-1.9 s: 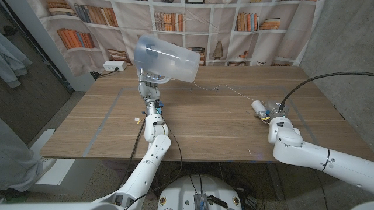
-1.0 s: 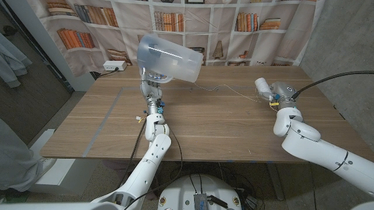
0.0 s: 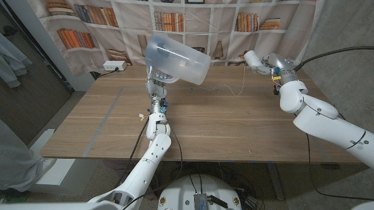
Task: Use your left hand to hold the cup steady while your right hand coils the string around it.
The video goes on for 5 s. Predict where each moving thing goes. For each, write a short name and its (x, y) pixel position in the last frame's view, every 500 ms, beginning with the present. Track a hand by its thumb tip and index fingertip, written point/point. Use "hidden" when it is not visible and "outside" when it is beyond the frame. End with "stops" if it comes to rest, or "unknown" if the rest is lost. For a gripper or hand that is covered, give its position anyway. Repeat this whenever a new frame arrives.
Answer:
translucent plastic pitcher cup: (177, 60) (185, 62) (194, 63) (199, 64) (203, 66) (206, 67) (208, 67) (209, 68) (212, 67) (216, 67) (217, 67)
white string spool: (252, 59) (250, 53) (247, 47) (242, 43) (235, 40) (228, 37) (223, 34) (219, 31) (214, 31) (208, 34) (204, 38)
left robot hand: (151, 67)/(157, 72) (159, 67)/(165, 73) (167, 67)/(173, 73) (173, 67)/(178, 74) (176, 68)/(182, 74) (180, 69)/(185, 75) (182, 69)/(187, 75) (183, 69)/(188, 76) (186, 69)/(191, 76) (190, 69)/(195, 75) (191, 69)/(196, 75)
right robot hand: (252, 68)/(259, 60) (250, 62)/(257, 54) (247, 56)/(255, 48) (242, 51)/(249, 44) (235, 48)/(242, 40) (228, 46)/(235, 37) (223, 43)/(231, 34) (220, 41)/(227, 31) (215, 41)/(222, 31) (210, 44)/(217, 34) (207, 48)/(213, 37)

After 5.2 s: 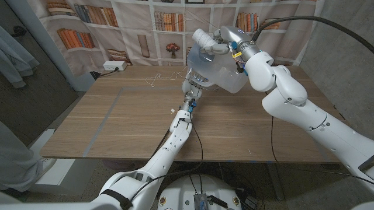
translucent plastic pitcher cup: (217, 67) (215, 65) (215, 62) (215, 60) (215, 58) (214, 56) (215, 54) (216, 52) (217, 51) (216, 49) (216, 47)
white string spool: (203, 39) (202, 45) (197, 57) (193, 67) (192, 72) (194, 77) (197, 82) (201, 86) (205, 87) (209, 86) (213, 86)
left robot hand: (191, 69)/(196, 75) (189, 67)/(195, 73) (188, 66)/(195, 72) (188, 66)/(195, 71) (188, 65)/(195, 70) (188, 64)/(195, 69) (189, 63)/(195, 68) (190, 61)/(196, 67) (190, 60)/(196, 66) stops
right robot hand: (206, 49)/(211, 38) (204, 55)/(210, 44) (200, 66)/(206, 55) (196, 75)/(202, 64) (196, 80)/(201, 69) (197, 85)/(202, 74) (200, 89)/(205, 79) (204, 91)/(209, 82) (208, 93)/(212, 83) (212, 93)/(216, 83) (216, 93)/(221, 84)

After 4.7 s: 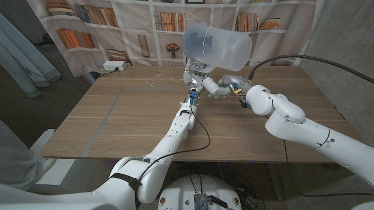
translucent plastic pitcher cup: (216, 48) (216, 47) (215, 46) (213, 48) (213, 51) (215, 55) (215, 56) (214, 57) (214, 58) (214, 59) (215, 63)
white string spool: (210, 86) (215, 86) (221, 85) (226, 80) (228, 77) (228, 72) (230, 70) (234, 67) (237, 62) (240, 58) (243, 55)
left robot hand: (189, 58)/(195, 64) (189, 58)/(195, 63) (188, 58)/(194, 63) (186, 59)/(193, 64) (187, 62)/(194, 67) (189, 65)/(195, 70) (189, 66)/(195, 72) (189, 67)/(194, 73) (188, 67)/(194, 73) (188, 68)/(194, 74) (188, 71)/(194, 78)
right robot hand: (213, 93)/(218, 83) (218, 93)/(223, 84) (223, 92)/(228, 83) (228, 87)/(233, 79) (229, 84)/(235, 75) (230, 80)/(235, 71) (232, 77)/(238, 69) (235, 74)/(241, 66) (238, 70)/(244, 62) (242, 65)/(247, 57) (245, 62)/(251, 53)

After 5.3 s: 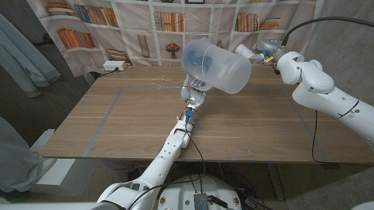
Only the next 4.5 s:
translucent plastic pitcher cup: (215, 67) (212, 68) (212, 67) (214, 67) (217, 67) (220, 68) (222, 69) (221, 67) (220, 66) (219, 65)
white string spool: (245, 53) (245, 48) (244, 39) (243, 30) (241, 23) (235, 22) (229, 23) (223, 28) (216, 34) (211, 38)
right robot hand: (247, 59)/(252, 51) (246, 56)/(252, 47) (245, 47)/(252, 38) (244, 39)/(251, 29) (242, 33)/(250, 22) (237, 33)/(244, 21) (231, 34)/(238, 21) (225, 39)/(232, 26) (219, 45)/(225, 31) (214, 49)/(220, 36)

